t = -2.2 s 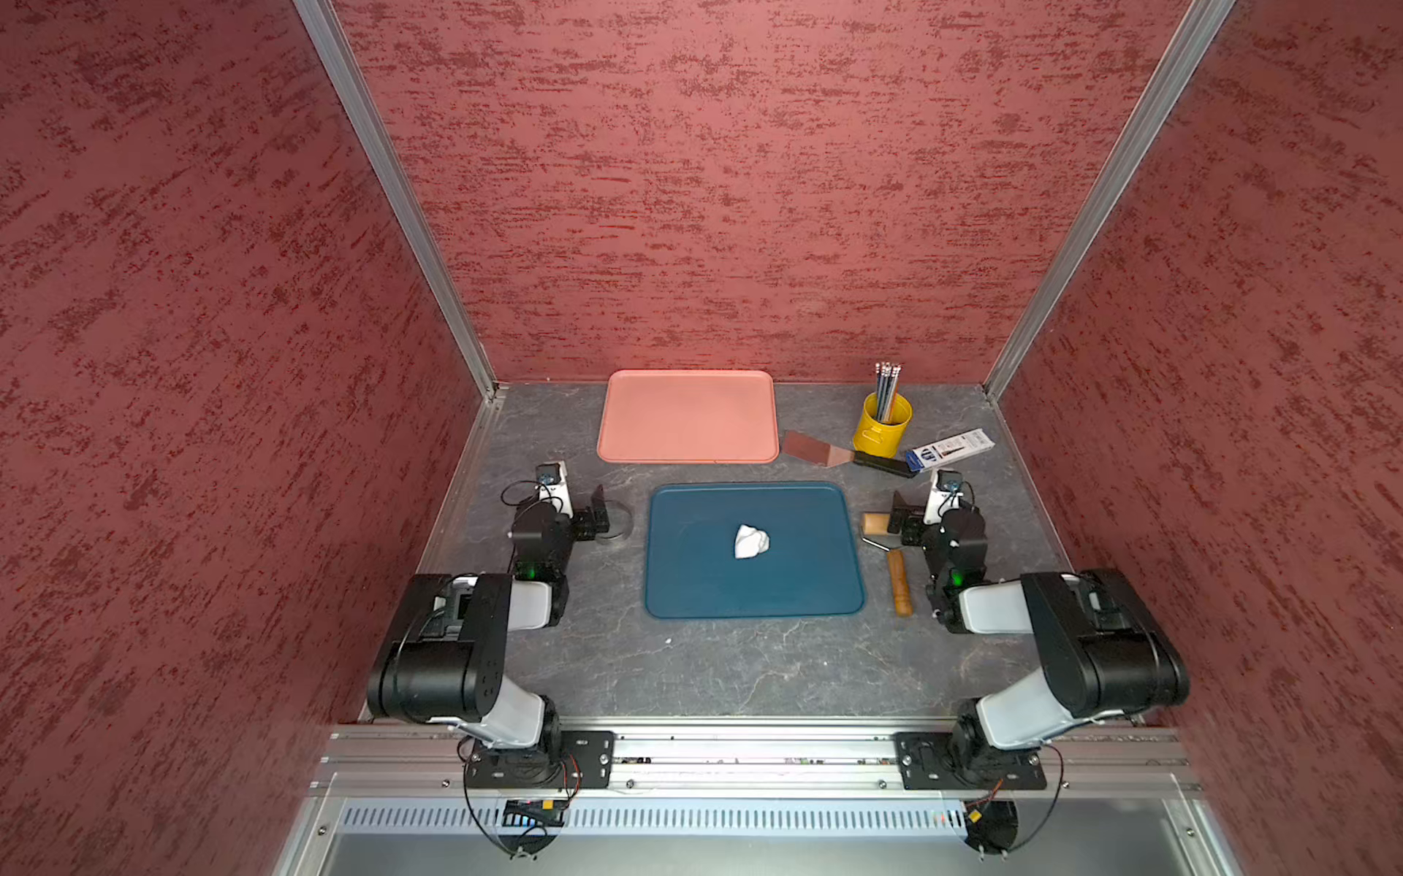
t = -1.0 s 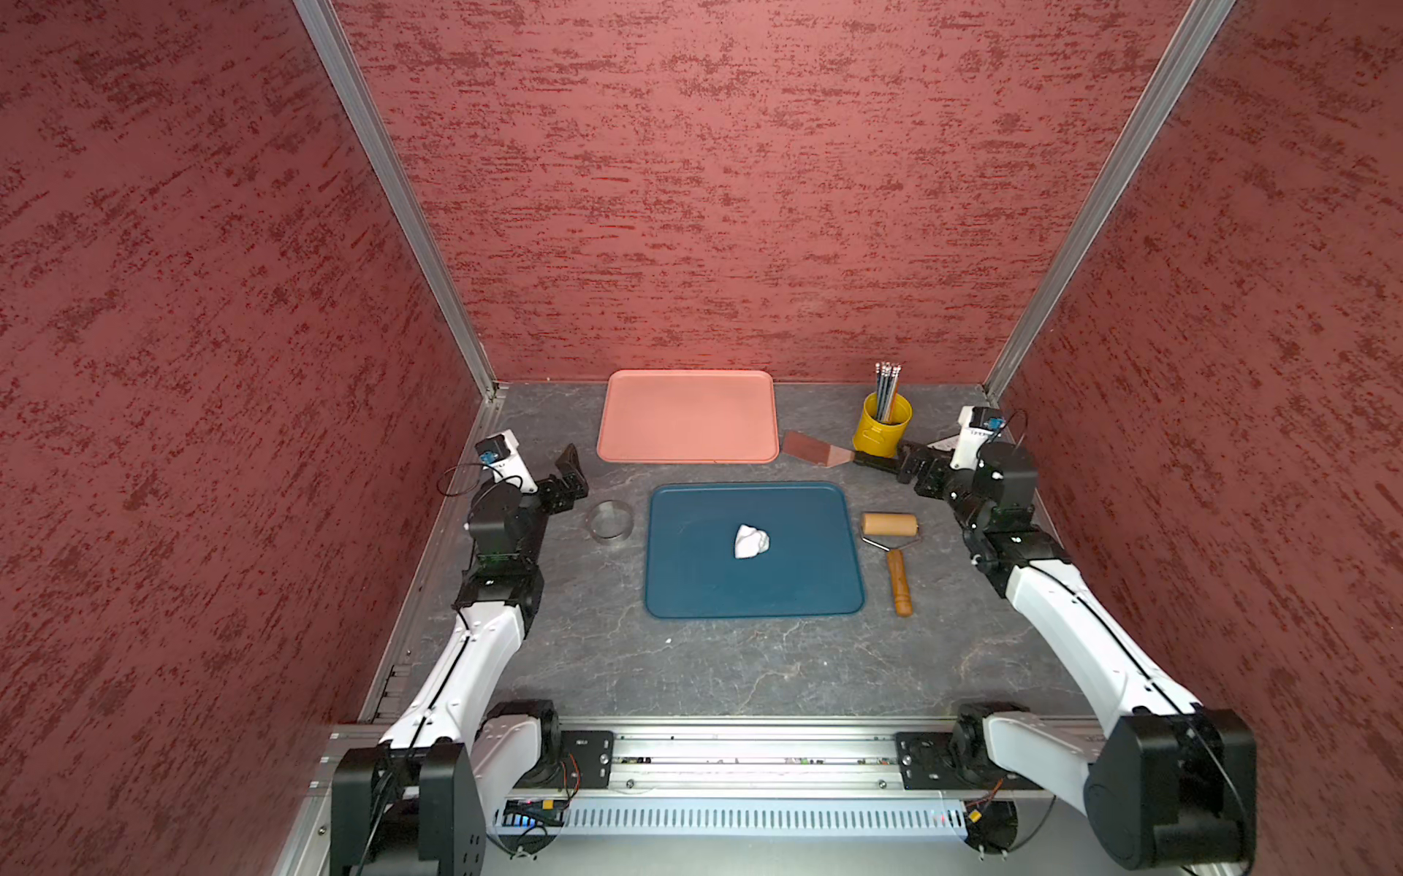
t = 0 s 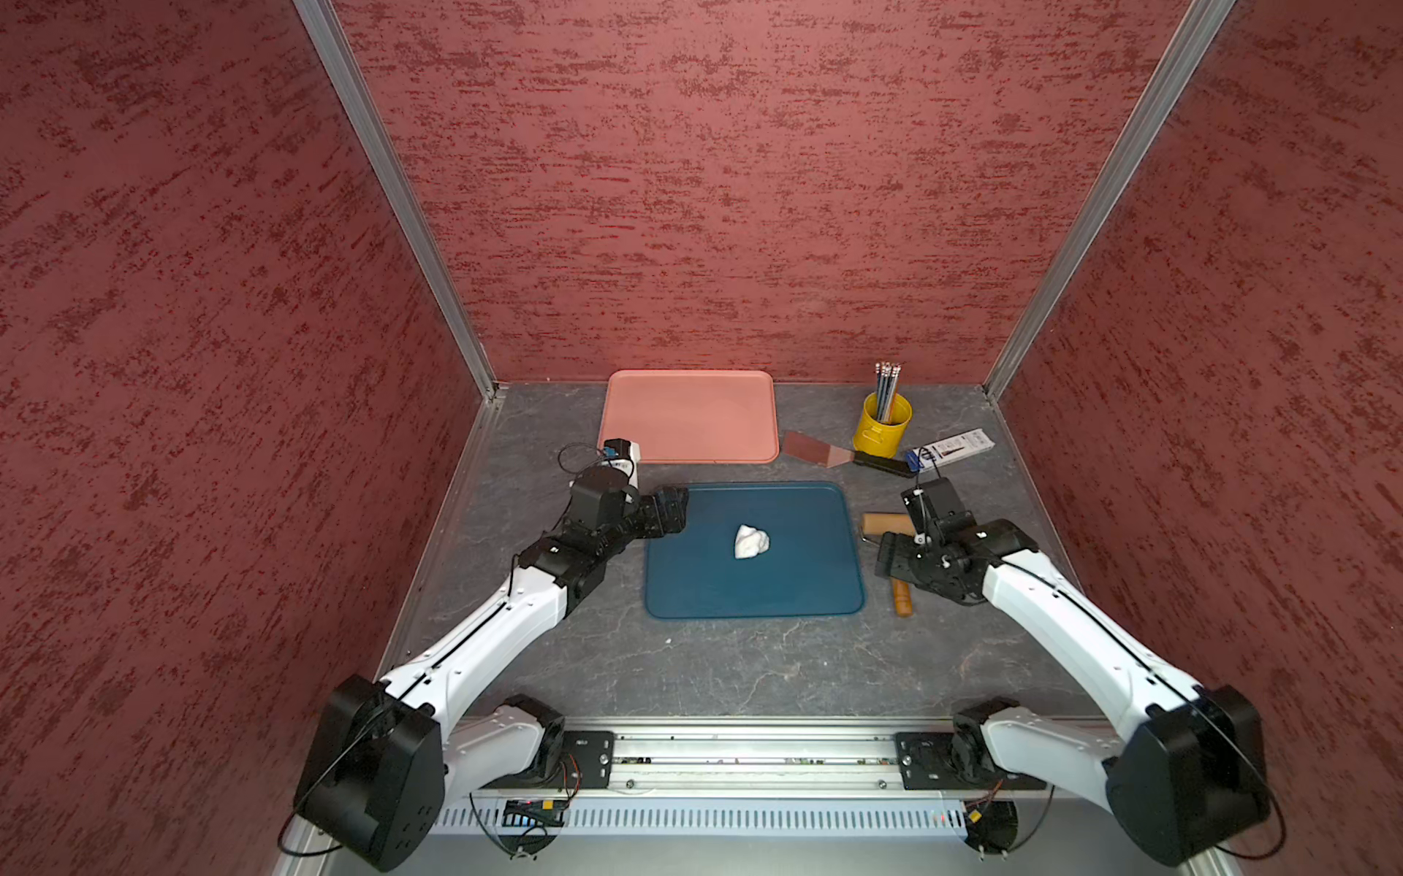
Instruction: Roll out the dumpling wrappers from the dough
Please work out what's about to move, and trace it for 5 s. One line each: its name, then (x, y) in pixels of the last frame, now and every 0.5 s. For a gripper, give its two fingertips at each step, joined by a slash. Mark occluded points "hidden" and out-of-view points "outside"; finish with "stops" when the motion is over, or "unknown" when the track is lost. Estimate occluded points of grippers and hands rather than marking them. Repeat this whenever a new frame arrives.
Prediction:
wooden dough roller: (892, 558) (892, 558) (896, 558) (871, 534) (830, 505) (816, 520) (818, 523) (816, 521) (798, 513) (781, 510) (783, 515)
robot's left gripper: (638, 493)/(687, 493) (642, 492)/(691, 492) (641, 490)/(690, 490) (649, 479)/(696, 480) (734, 511)/(773, 513) (767, 500)/(795, 548) (817, 506)/(827, 551) (825, 526)/(828, 543) (790, 475)/(796, 490) (798, 494)/(800, 509) (797, 501)/(799, 515)
robot's right gripper: (882, 562)/(932, 577) (883, 583)/(922, 596) (888, 588)/(904, 593) (881, 557)/(898, 560) (841, 526)/(856, 524) (828, 538)/(843, 536) (820, 536)/(834, 534) (819, 518)/(832, 517) (811, 481)/(850, 471) (788, 472)/(810, 446) (782, 475)/(790, 465)

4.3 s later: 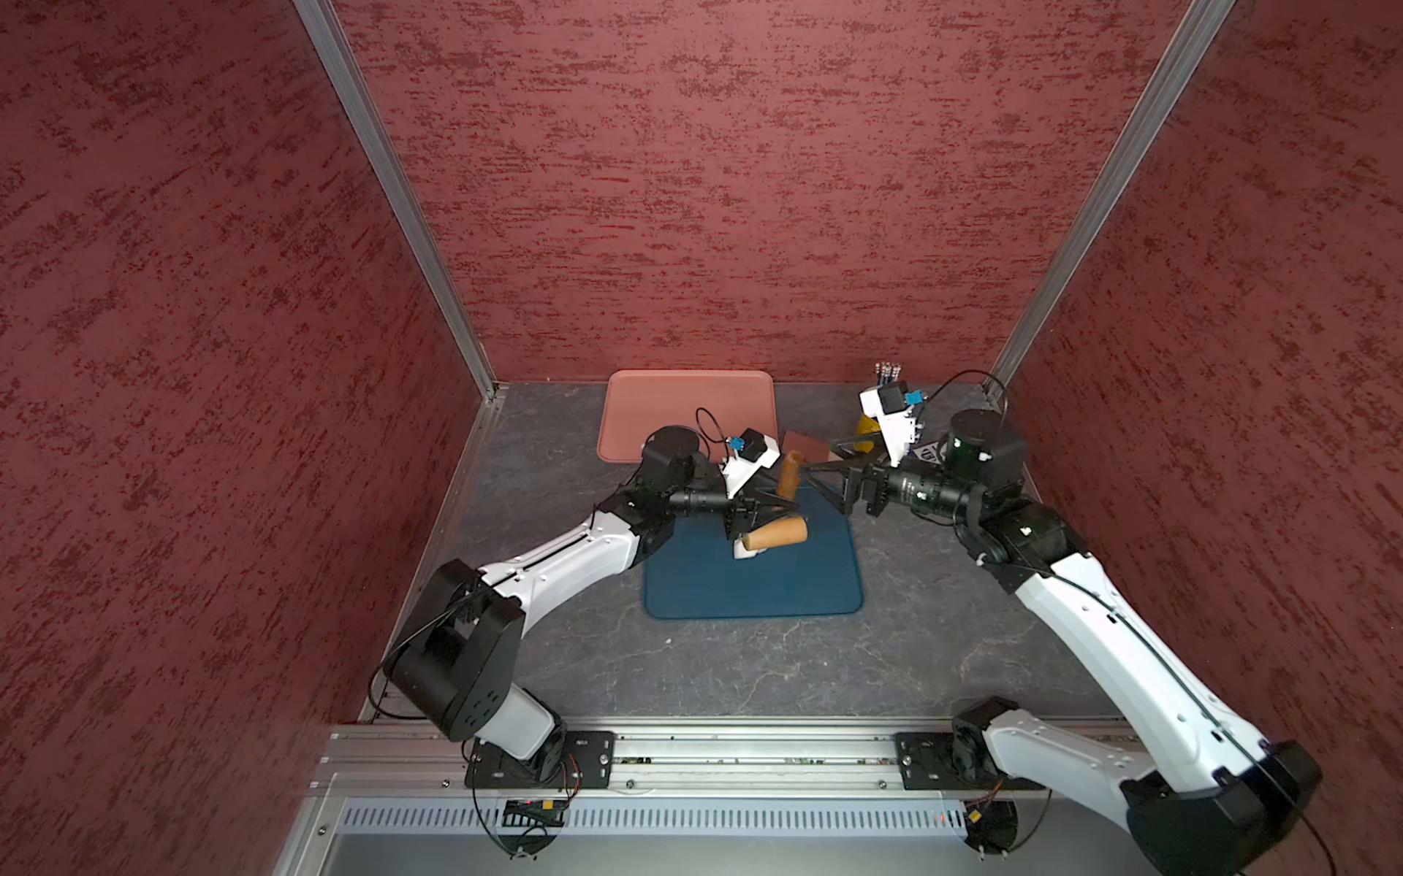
robot's left gripper: (792, 490)/(796, 505) (798, 502)/(800, 516) (796, 500)/(798, 513) (800, 471)/(820, 499) (809, 485)/(816, 494) (793, 478)/(801, 489) (794, 492)/(802, 504) (721, 465)/(746, 483) (638, 557)/(664, 553) (638, 573)/(655, 569) (646, 576)/(650, 575)
robot's right gripper: (799, 470)/(828, 445) (781, 475)/(796, 458) (782, 475)/(788, 467) (802, 462)/(813, 463) (805, 463)/(817, 466) (786, 465)/(806, 470) (783, 475)/(792, 477) (821, 460)/(833, 464) (772, 478)/(786, 480) (763, 469)/(778, 471) (756, 473)/(771, 474)

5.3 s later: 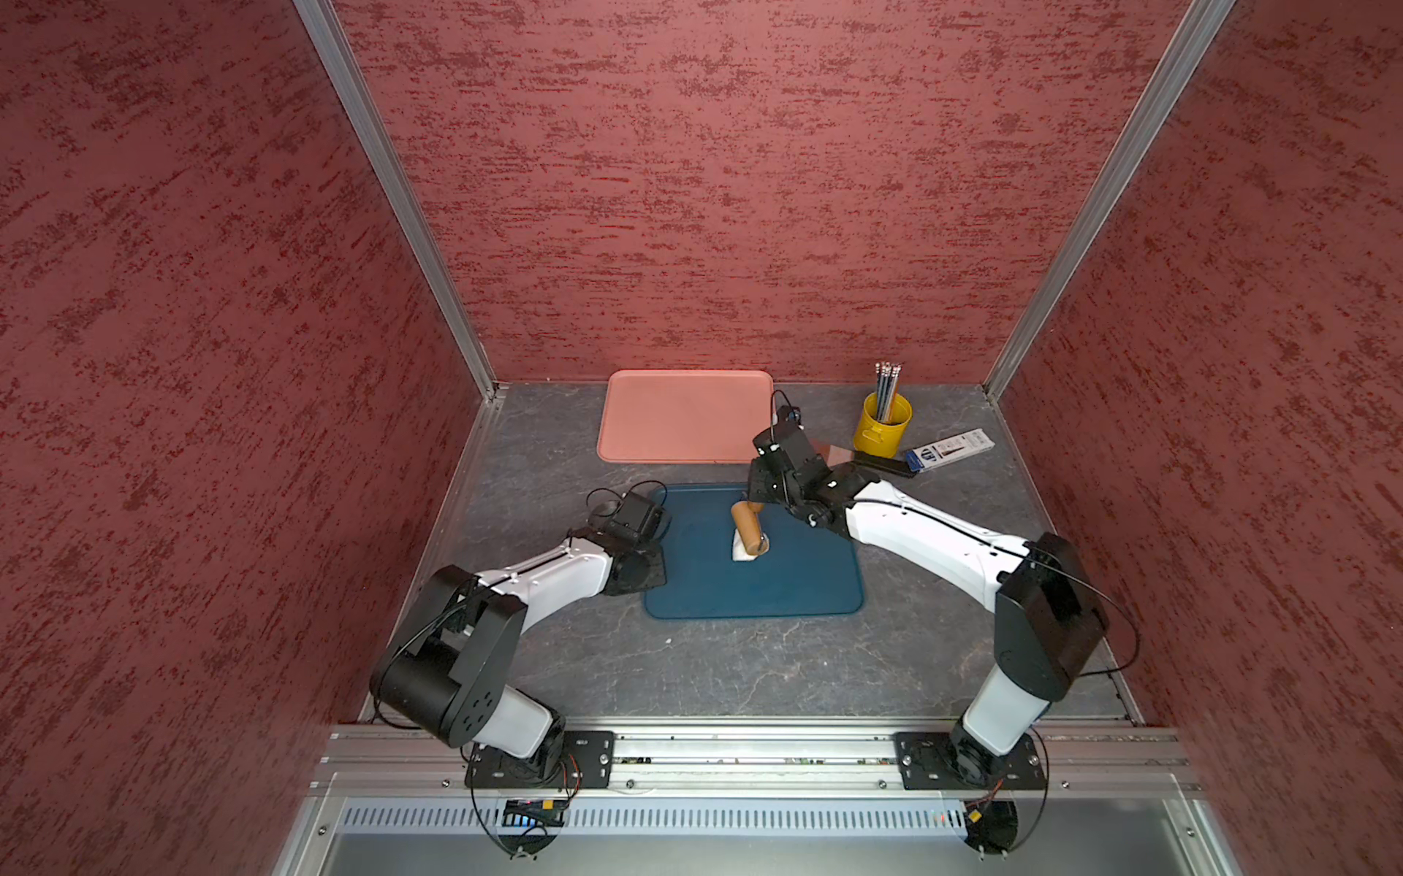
wooden dough roller: (756, 512) (756, 515) (777, 518) (792, 520) (782, 515) (773, 510) (765, 512) (762, 516) (779, 517) (786, 527) (769, 522)
robot's right gripper: (755, 476)/(769, 476) (757, 477)/(771, 478) (752, 481)/(767, 483) (782, 485)/(797, 486) (786, 487)/(801, 488) (772, 477)/(787, 477) (748, 473)/(762, 474) (759, 476)/(774, 476) (781, 483)/(796, 485) (779, 488)/(794, 488) (755, 473)/(770, 472)

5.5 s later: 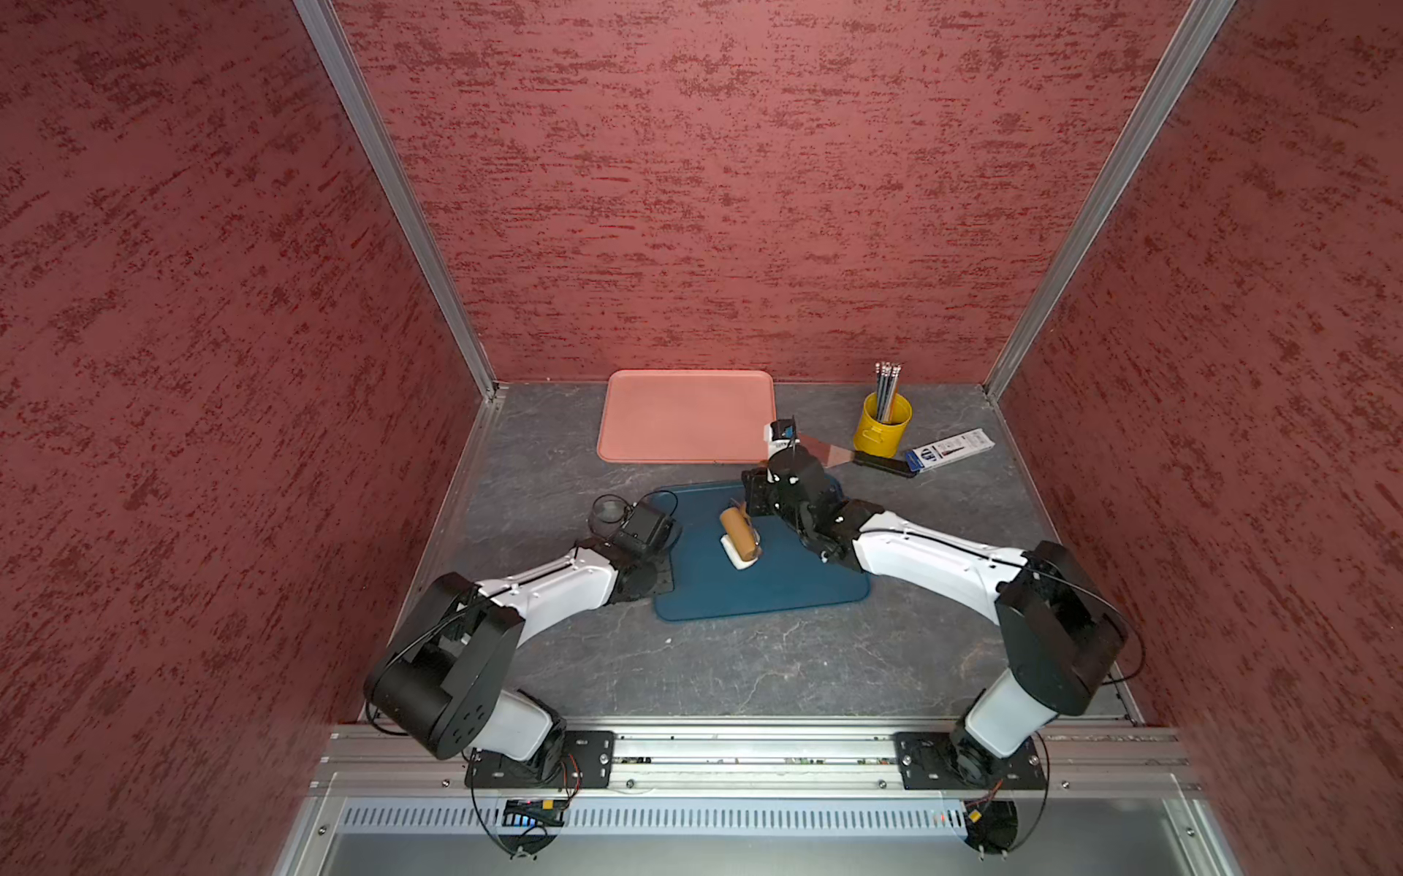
robot's right gripper: (748, 474)/(762, 473) (761, 478)/(776, 477) (729, 470)/(743, 468) (752, 469)/(766, 468) (762, 473)/(776, 474) (743, 483)/(757, 482) (746, 483)/(761, 483) (752, 482)/(766, 484) (763, 482)/(777, 485) (773, 483)/(786, 485) (779, 482)/(792, 487)

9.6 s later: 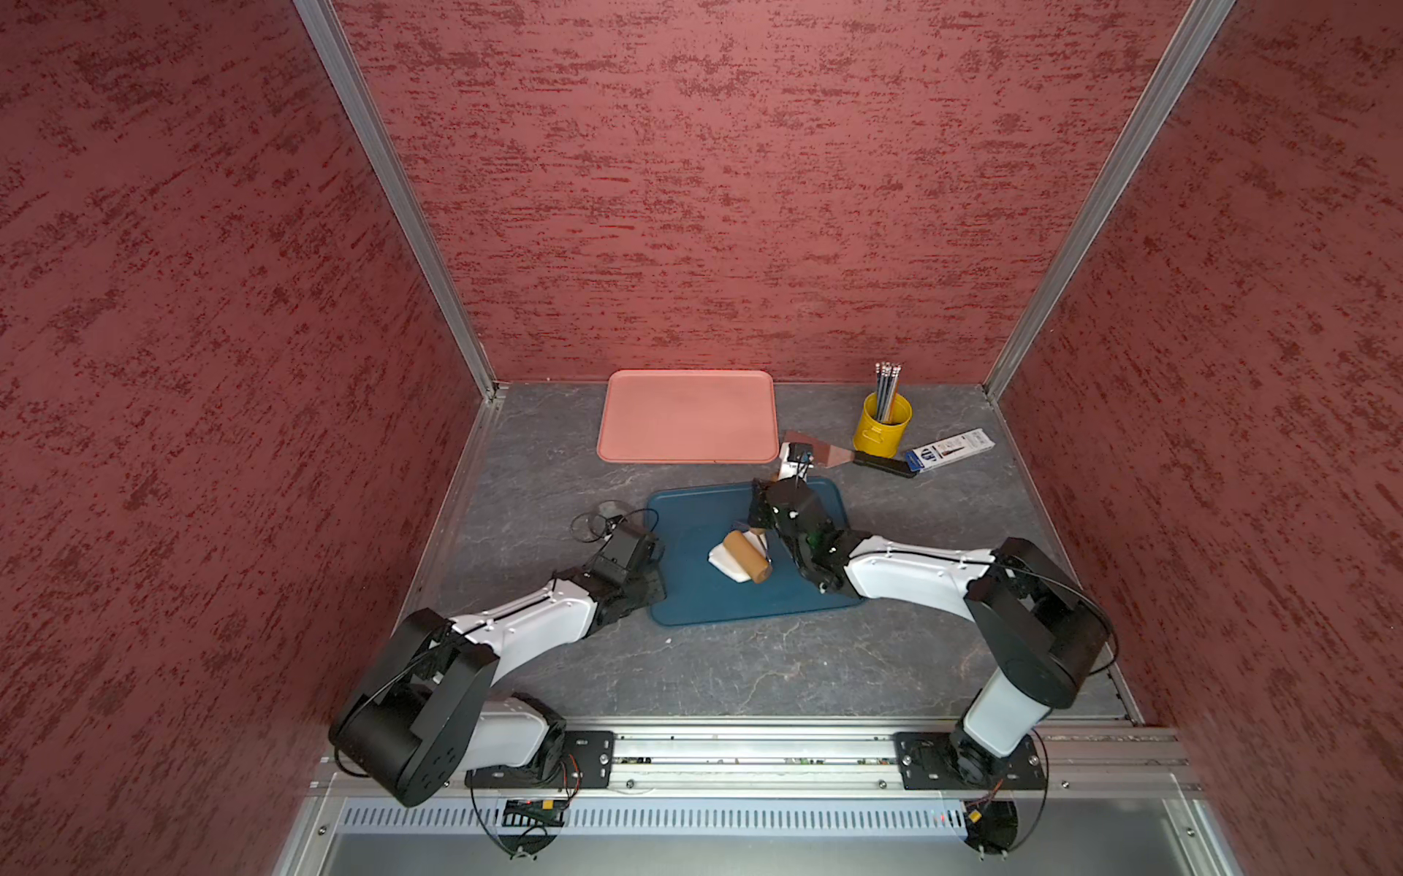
robot's right gripper: (761, 485)/(775, 486) (766, 480)/(779, 481) (768, 481)/(781, 483) (771, 484)/(784, 484) (763, 488)/(776, 487) (757, 486)/(770, 486) (755, 483)/(767, 483) (745, 492)/(757, 491) (739, 494)/(750, 493) (728, 493)/(739, 493) (756, 476)/(768, 477)

